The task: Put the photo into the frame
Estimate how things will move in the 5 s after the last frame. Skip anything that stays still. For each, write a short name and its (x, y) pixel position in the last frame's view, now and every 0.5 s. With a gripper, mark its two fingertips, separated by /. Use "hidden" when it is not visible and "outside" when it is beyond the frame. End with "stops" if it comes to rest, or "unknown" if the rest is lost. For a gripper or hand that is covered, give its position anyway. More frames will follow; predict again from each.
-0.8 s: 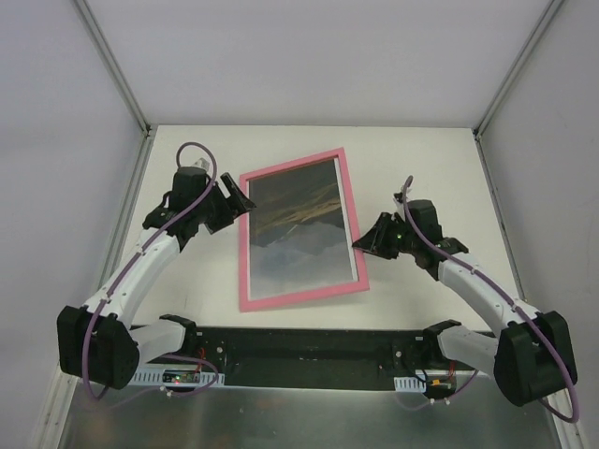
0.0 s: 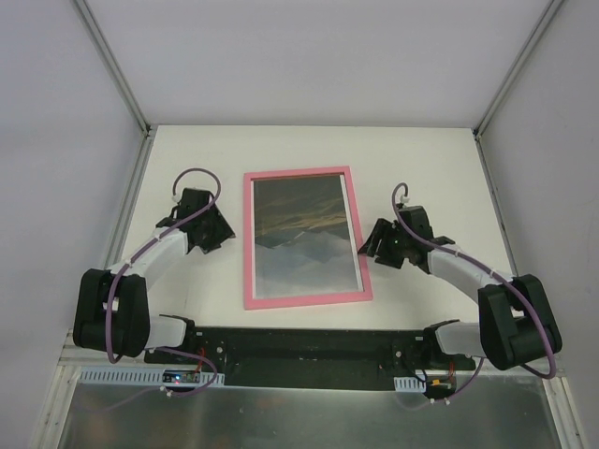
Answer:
pink frame with landscape photo: (302, 236) (302, 236) (303, 234) (303, 231) (302, 231) (302, 230) (305, 229) (311, 228) (317, 229) stops
robot's left gripper: (221, 243)/(233, 234) (227, 254)/(228, 253) (244, 262)/(245, 262) (270, 281)/(273, 280) (230, 197)/(235, 194) (225, 193)/(230, 191) (230, 198)/(233, 196) (232, 235)/(235, 234) (255, 275)/(260, 274) (238, 199)/(244, 195) (245, 198)/(250, 195)
robot's right gripper: (360, 252)/(376, 259) (379, 242)/(379, 242) (364, 224)/(364, 224) (342, 192)/(348, 193) (385, 218)/(385, 218) (386, 274)/(386, 274) (377, 260)/(377, 260) (389, 219)/(389, 219) (372, 185)/(372, 185) (397, 225)/(397, 225) (394, 265)/(394, 265)

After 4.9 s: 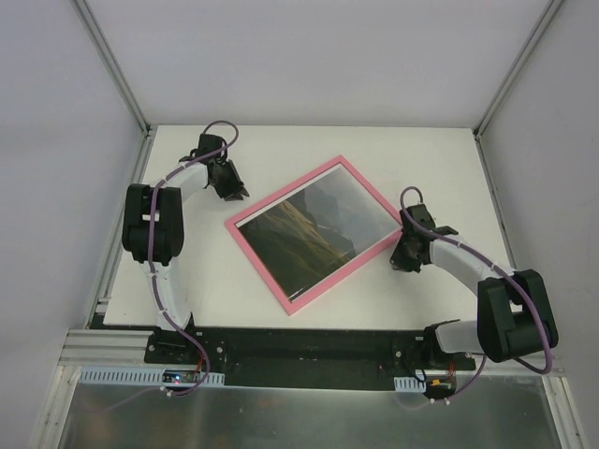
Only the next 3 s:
robot's left gripper: (244, 196)/(249, 193) (246, 209)/(250, 206) (255, 237)/(259, 234) (256, 236)/(261, 233) (248, 229)/(265, 220) (251, 230)/(281, 228) (236, 244)/(266, 243)
robot's right gripper: (395, 267)/(395, 267) (388, 242)/(388, 242) (380, 219)/(380, 219) (379, 219)/(379, 219) (386, 217)/(391, 219) (377, 222)/(406, 230) (383, 241)/(412, 248)

